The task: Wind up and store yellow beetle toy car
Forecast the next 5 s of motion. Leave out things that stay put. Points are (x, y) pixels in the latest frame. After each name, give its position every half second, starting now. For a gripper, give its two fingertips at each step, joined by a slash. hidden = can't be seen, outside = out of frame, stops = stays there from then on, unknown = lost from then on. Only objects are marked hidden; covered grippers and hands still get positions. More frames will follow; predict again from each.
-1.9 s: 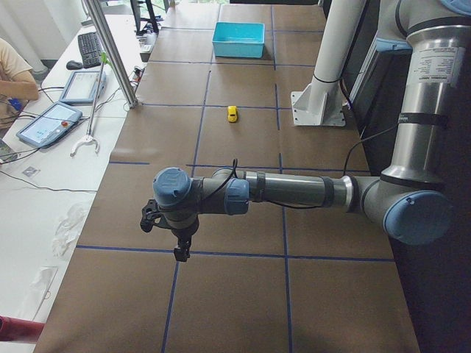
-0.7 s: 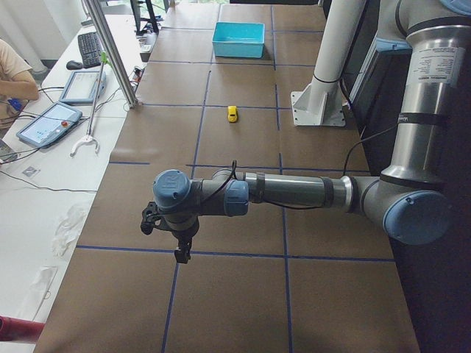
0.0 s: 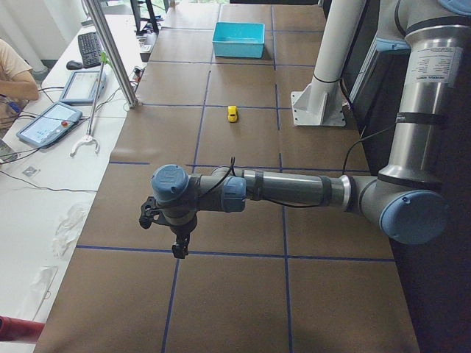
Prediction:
robot's left gripper: (186, 254)/(194, 227) (179, 231)/(190, 207) (183, 182)/(199, 165) (195, 138)/(213, 127) (222, 114)/(239, 106) (236, 98)/(253, 92) (231, 100)/(248, 97) (224, 107)/(241, 106) (225, 110)/(241, 109) (224, 112)/(240, 111) (223, 114)/(239, 113)

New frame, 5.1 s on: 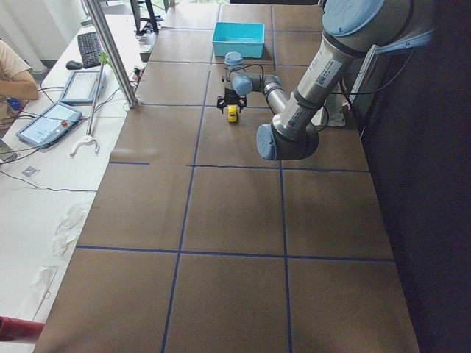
yellow beetle toy car: (233, 114) (229, 113) (226, 112) (224, 111) (223, 109) (222, 107) (223, 109) stops
robot's left gripper: (223, 114)/(238, 113) (227, 114)/(235, 114) (223, 111)/(231, 112) stops

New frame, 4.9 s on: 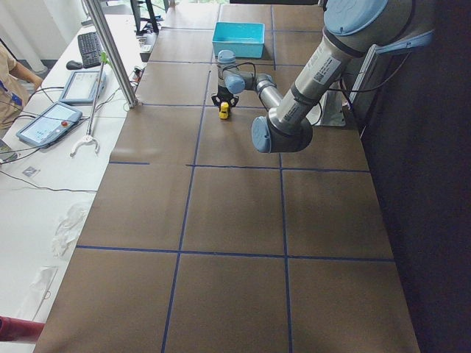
yellow beetle toy car: (224, 111) (224, 112) (224, 112) (224, 114) (224, 115) (224, 116) (225, 117) (225, 119) stops
robot's left gripper: (220, 111)/(228, 112) (220, 112)/(228, 113) (221, 113)/(229, 114) (221, 114)/(229, 115) (221, 116)/(229, 117) (221, 117)/(229, 117) (221, 118)/(229, 119) (222, 119)/(230, 120) (222, 121)/(230, 122) stops

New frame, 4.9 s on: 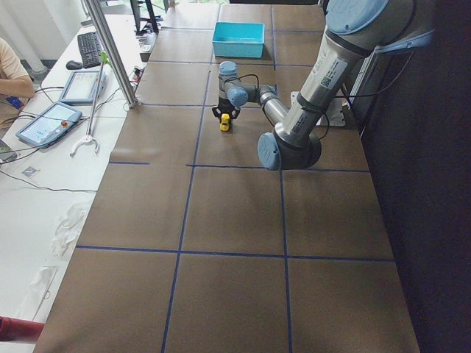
yellow beetle toy car: (225, 122) (226, 122) (227, 123) (227, 123) hidden hidden (235, 62) stops
robot's left gripper: (221, 123)/(230, 124) (222, 124)/(230, 125) (222, 125)/(230, 126) (218, 122)/(235, 124) (218, 122)/(234, 124) (218, 123)/(234, 125) (214, 124)/(231, 126) (190, 135)/(209, 135) (166, 165)/(187, 159) (165, 196)/(183, 181) (175, 229)/(187, 205)
robot's right gripper: outside outside outside (227, 0)/outside (227, 0)/outside outside outside (213, 5)/outside (215, 10)/(208, 3) (222, 22)/(209, 18) (238, 42)/(224, 41)

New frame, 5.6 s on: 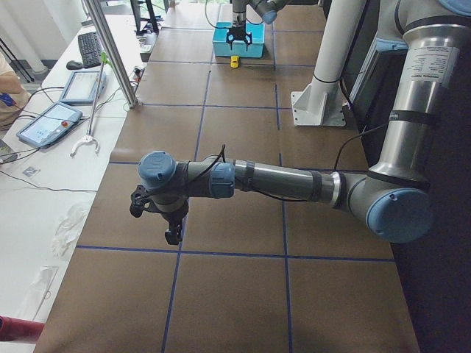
yellow beetle toy car: (235, 62) (235, 62) (235, 62) (235, 62) (235, 62) (235, 61) (236, 61) (236, 53) (235, 39) (234, 24) (234, 25)
robot's right gripper: (245, 51)/(231, 50) (243, 53)/(229, 52) (240, 56)/(227, 55) (241, 59)/(227, 57) (240, 59)/(227, 58) (243, 61)/(229, 61) (239, 63)/(232, 62) (234, 58)/(227, 57) (233, 35)/(226, 34) (235, 21)/(227, 20) (236, 24)/(229, 23)

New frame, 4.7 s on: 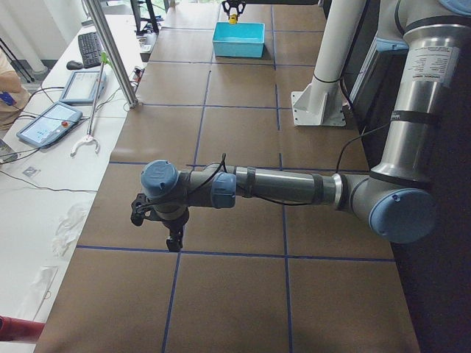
yellow beetle toy car: (233, 18) (235, 30) (235, 38) hidden hidden hidden hidden hidden hidden hidden hidden
robot's right gripper: (236, 20)/(229, 20) (235, 30)/(228, 29) (239, 43)/(232, 42) (244, 45)/(237, 45) (246, 45)/(239, 45) (248, 42)/(235, 40) (242, 20)/(229, 16) (239, 1)/outside outside outside outside

